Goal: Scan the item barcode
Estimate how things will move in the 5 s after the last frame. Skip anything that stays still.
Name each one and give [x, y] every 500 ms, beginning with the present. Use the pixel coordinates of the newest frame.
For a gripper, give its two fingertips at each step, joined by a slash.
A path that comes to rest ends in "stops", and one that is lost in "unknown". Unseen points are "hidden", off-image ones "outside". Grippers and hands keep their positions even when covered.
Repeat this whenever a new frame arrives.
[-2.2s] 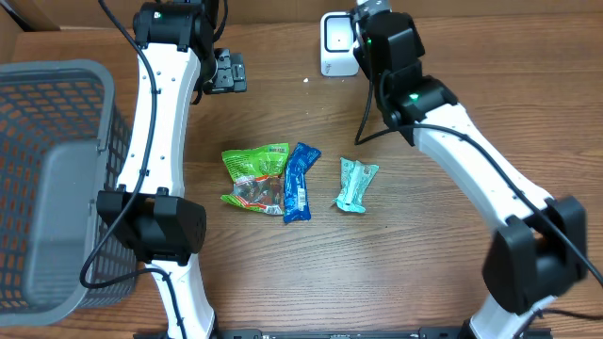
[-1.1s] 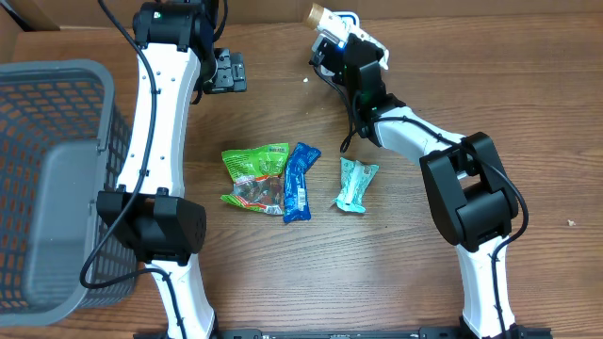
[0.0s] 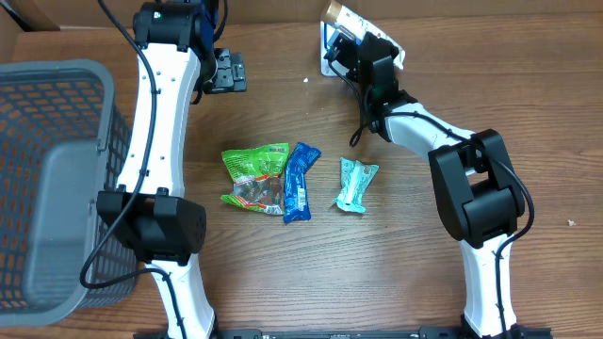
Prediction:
white tube with gold cap: [364, 30] [375, 11] [420, 52] [475, 108] [520, 156] [529, 168] [534, 170] stops
light teal packet: [355, 185] [355, 185] [355, 185] [355, 185] [355, 185] [355, 185] [355, 185] [360, 185] [371, 185] [390, 171] [393, 165]
right gripper: [367, 32]/[371, 37] [381, 18]/[385, 23] [426, 57]/[430, 62] [479, 109]/[483, 114] [525, 150]/[531, 160] [503, 150]/[516, 173] [412, 160]/[425, 167] [354, 173]/[375, 167] [345, 189]/[387, 178] [367, 149]/[406, 147] [388, 138]/[414, 146]

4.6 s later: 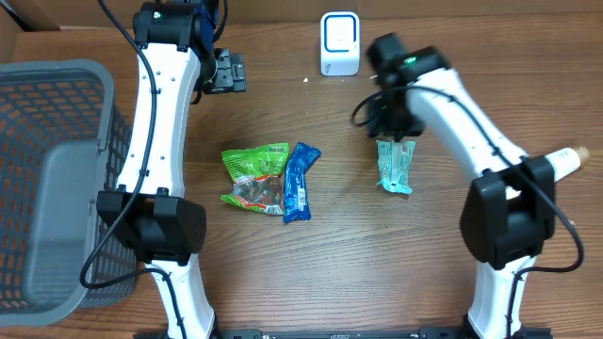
light teal packet: [395, 166] [392, 165] [390, 164] [389, 164] [389, 164] [384, 164] [380, 163] [379, 161] [379, 160] [377, 160] [375, 155]
right gripper: [375, 134]/[411, 135] [391, 139]/[415, 149] [390, 127]/[420, 143] [392, 137]/[428, 158] [391, 154]/[420, 173] [391, 159]/[411, 173] [389, 163]/[401, 172] [383, 166]/[389, 169] [383, 162]/[388, 166] [383, 159]/[387, 163] [385, 153]/[389, 157]

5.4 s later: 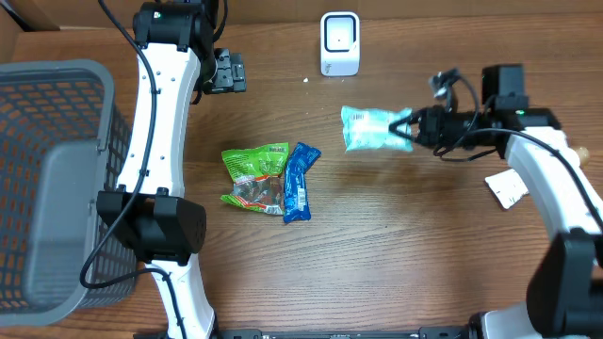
light teal packet: [377, 129] [382, 115] [382, 108] [372, 74] [362, 24] [360, 22] [359, 25] [358, 20] [357, 17] [358, 20] [366, 16]
right gripper: [389, 126]/[392, 130] [396, 112]/[398, 116] [396, 106]/[398, 110] [380, 76]/[383, 80] [367, 25]/[371, 28] [364, 20]/[369, 23] [363, 23]/[368, 25] [362, 18]/[367, 21] [360, 15]/[365, 17] [361, 17]/[365, 19] [367, 12]/[372, 15]

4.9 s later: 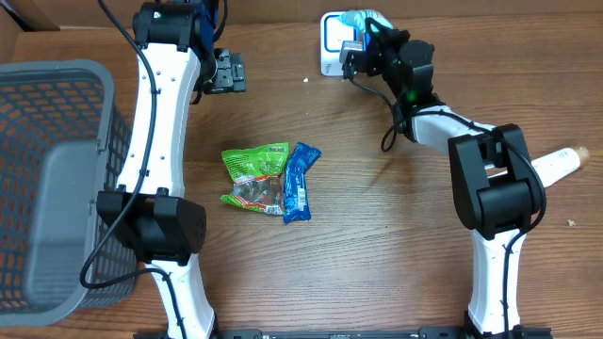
light teal packet: [366, 24] [364, 16] [354, 52] [379, 86] [470, 118] [500, 144] hidden hidden hidden hidden [492, 146]
right gripper: [367, 19]/[372, 22] [366, 12]/[370, 15] [360, 47]/[364, 52] [392, 86]/[394, 91] [483, 117]/[485, 122] [507, 125]/[518, 150] [457, 107]/[473, 139] [386, 91]/[394, 108] [350, 111]/[359, 126] [315, 135]/[326, 148] [287, 156]/[299, 167]

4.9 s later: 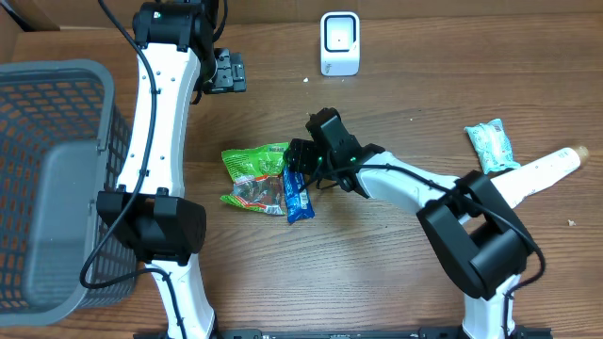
long blue snack pack: [298, 184] [299, 183] [337, 178] [339, 161] [344, 157] [349, 171] [354, 173] [354, 173] [353, 176] [351, 184] [351, 187]
right gripper: [285, 155]/[298, 168] [300, 159]/[306, 165] [341, 153]/[347, 157] [351, 135]/[356, 139] [359, 129]/[364, 134] [362, 133]/[379, 167] [343, 137]/[358, 157] [354, 156]/[371, 172] [366, 164]/[375, 181] [355, 172]/[366, 183] [349, 179]/[361, 186]

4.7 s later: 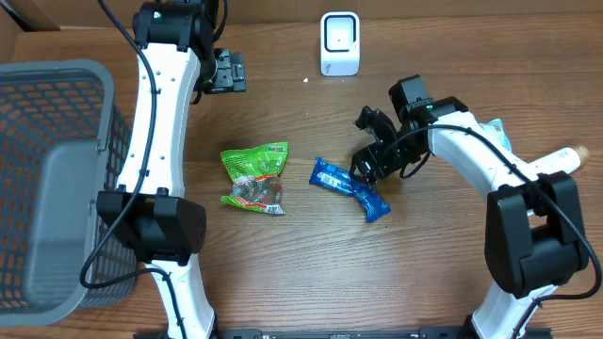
long blue snack pack: [351, 187] [351, 187] [350, 189] [354, 192] [355, 161] [347, 104] [356, 75] [358, 56] [358, 37] [356, 25] [355, 23]
right gripper: [351, 175]/[363, 184] [348, 182]/[360, 188] [345, 186]/[356, 192] [348, 186]/[357, 191] [349, 154]/[354, 159] [346, 104]/[350, 109] [354, 74]/[357, 80] [357, 52]/[360, 57] [358, 31]/[362, 36] [355, 18]/[360, 22] [353, 16]/[358, 20]

